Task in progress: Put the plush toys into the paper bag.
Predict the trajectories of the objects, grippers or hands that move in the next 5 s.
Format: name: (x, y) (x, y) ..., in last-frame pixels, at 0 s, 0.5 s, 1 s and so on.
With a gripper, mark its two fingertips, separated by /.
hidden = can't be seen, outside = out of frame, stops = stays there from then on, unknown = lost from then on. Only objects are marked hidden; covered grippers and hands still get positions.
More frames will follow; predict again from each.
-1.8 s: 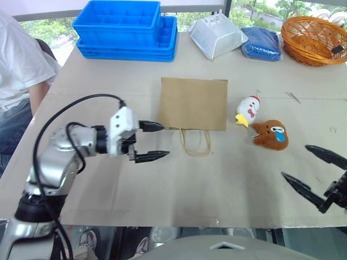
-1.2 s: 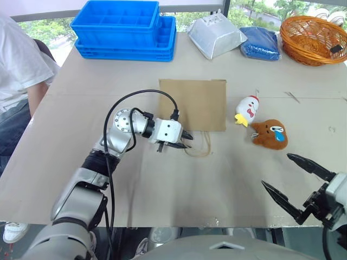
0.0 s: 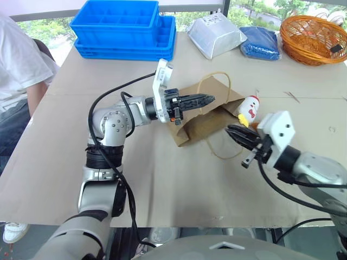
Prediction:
brown paper bag: (202, 110) (199, 111) (196, 112) (195, 110) (197, 108) (197, 109) (197, 107) (196, 107) stops
brown bear plush toy: (271, 135) (269, 134) (268, 133) (268, 133) (269, 134) (268, 132) (268, 128) (238, 120) (196, 119) (195, 117) (192, 116)
left gripper: (214, 97)/(215, 99) (207, 85)/(207, 87) (197, 70)/(198, 73) (196, 74)/(198, 77) (201, 82)/(202, 85) (205, 85)/(206, 87) (205, 85)/(206, 87) (206, 83)/(207, 86) (210, 92)/(211, 94) (202, 93)/(203, 95) (201, 89)/(201, 91)
right gripper: (228, 126)/(225, 129) (207, 127)/(205, 131) (190, 129)/(188, 132) (199, 120)/(197, 123) (246, 106)/(229, 120) (273, 117)/(258, 134) (274, 129)/(269, 137) (246, 123)/(243, 129) (201, 115)/(197, 121) (215, 106)/(205, 120) (239, 95)/(220, 115)

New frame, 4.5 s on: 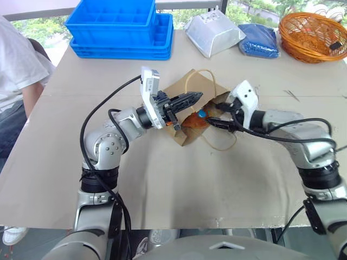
brown paper bag: (194, 107) (194, 107) (193, 107) (192, 106) (184, 106) (170, 117) (161, 123) (161, 122) (160, 125) (160, 126) (183, 106)
brown bear plush toy: (195, 117) (192, 116) (192, 116) (191, 116) (187, 114) hidden hidden hidden hidden hidden (197, 110)
white plush toy with red hat and yellow star: (247, 105) (246, 106) (246, 100) (245, 100) (216, 110) (195, 115) (189, 124) (181, 135) (179, 139) (180, 141) (177, 118)
left gripper: (202, 93)/(203, 95) (201, 89)/(201, 91) (197, 88)/(198, 90) (194, 86)/(195, 88) (196, 85)/(197, 88) (196, 92)/(197, 94) (196, 88)/(197, 90) (200, 97)/(201, 99) (192, 99)/(193, 102) (183, 98)/(184, 100) (167, 61)/(168, 64)
right gripper: (215, 106)/(205, 120) (239, 95)/(220, 115) (241, 99)/(230, 111) (243, 108)/(239, 113) (219, 121)/(214, 125) (196, 125)/(192, 130) (190, 132)/(190, 139) (180, 139)/(179, 154) (199, 138)/(193, 151) (212, 139)/(204, 144) (215, 88)/(211, 92)

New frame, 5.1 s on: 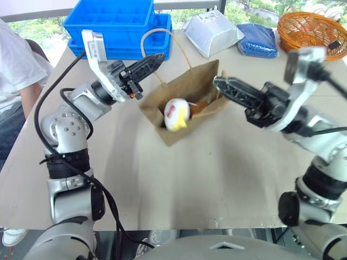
brown paper bag: (187, 102) (205, 101) (214, 114) (216, 117) (215, 117) (217, 118) (219, 118) (215, 105) (219, 100) (222, 97) (206, 104)
brown bear plush toy: (197, 110) (205, 109) (216, 120) (221, 127) (221, 126) (223, 126) (224, 127) (217, 112) (220, 107) hidden (210, 112)
white plush toy with red hat and yellow star: (177, 114) (188, 102) (198, 115) (203, 121) (203, 121) (204, 122) (204, 123) (201, 110) (204, 103) (208, 92) (193, 98)
left gripper: (164, 54)/(165, 57) (184, 53)/(185, 55) (191, 74)/(192, 76) (163, 99)/(166, 116) (170, 106)/(173, 124) (172, 113)/(175, 134) (175, 118)/(178, 143) (184, 119)/(193, 147) (194, 114)/(201, 132) (191, 108)/(196, 113) (170, 109)/(174, 112)
right gripper: (216, 77)/(213, 82) (230, 60)/(227, 64) (230, 95)/(223, 102) (258, 109)/(247, 128) (253, 99)/(245, 112) (252, 132)/(247, 140) (240, 152)/(239, 157) (201, 132)/(200, 136) (197, 126)/(196, 130) (198, 137)/(197, 141) (244, 145)/(234, 163)

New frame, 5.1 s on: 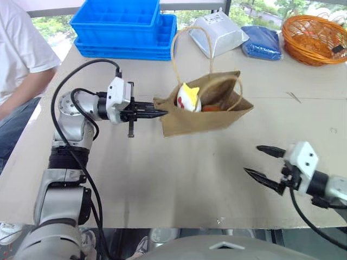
brown paper bag: (202, 106) (211, 113) (211, 113) (218, 121) (217, 149) (216, 156) (218, 156) (218, 144) (202, 107) (191, 108) (189, 109)
brown bear plush toy: (210, 112) (217, 118) (223, 119) (223, 127) hidden hidden hidden hidden hidden hidden hidden
white plush toy with red hat and yellow star: (189, 100) (198, 105) (201, 114) (202, 127) (206, 167) (208, 177) (209, 176) (208, 159) (189, 100) (180, 99) (177, 101)
left gripper: (164, 109)/(168, 113) (173, 114)/(177, 118) (173, 105)/(177, 127) (152, 124)/(161, 144) (141, 144)/(151, 165) (167, 141)/(167, 170) (186, 153)/(182, 171) (190, 150)/(187, 156) (169, 117)/(173, 119) (163, 115)/(166, 117) (162, 117)/(166, 119)
right gripper: (256, 147)/(243, 168) (272, 136)/(253, 161) (272, 142)/(253, 166) (282, 141)/(264, 165) (300, 149)/(281, 173) (300, 153)/(280, 177) (291, 149)/(273, 181) (291, 153)/(275, 187) (295, 145)/(277, 179) (281, 145)/(265, 177) (268, 144)/(253, 175)

